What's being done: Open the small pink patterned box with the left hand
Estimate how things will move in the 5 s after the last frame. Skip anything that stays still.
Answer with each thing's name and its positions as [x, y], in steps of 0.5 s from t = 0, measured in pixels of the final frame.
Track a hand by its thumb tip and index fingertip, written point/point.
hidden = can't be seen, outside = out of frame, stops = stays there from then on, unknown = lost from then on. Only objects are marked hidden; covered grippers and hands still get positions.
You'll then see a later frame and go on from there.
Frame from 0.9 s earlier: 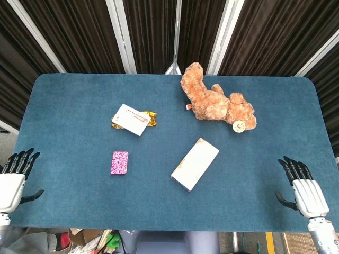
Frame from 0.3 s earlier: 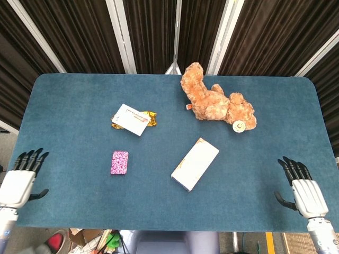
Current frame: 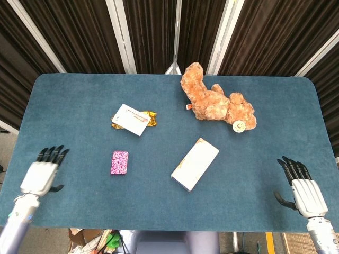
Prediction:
pink patterned card stack: [120, 162] [120, 162] [120, 162] [120, 162] [116, 157] [97, 158] [98, 159] [102, 160] stops
pink patterned card stack: [120, 163] [120, 163] [120, 163] [120, 162] [116, 158] [97, 158] [98, 160] [102, 160] stops
left hand: [63, 186]/[68, 150] [99, 176]/[107, 147] [113, 176]/[121, 148] [115, 175]/[123, 149] [110, 172]/[120, 144] [93, 173]/[101, 144] [95, 173]/[102, 146] [97, 174]/[106, 147] [99, 175]/[106, 146] [97, 175]/[103, 148] [97, 175]/[104, 149]

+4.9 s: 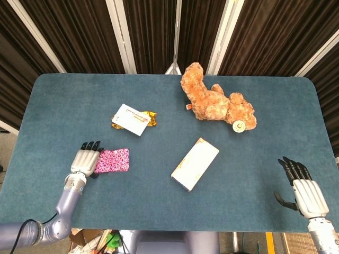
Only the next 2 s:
pink patterned card stack: [103, 161] [104, 161] [104, 159] [86, 161] [79, 165]
left hand: [97, 175]/[103, 149] [98, 175]/[105, 148] [99, 173]/[105, 147] [82, 175]/[88, 148] [75, 178]/[80, 153]

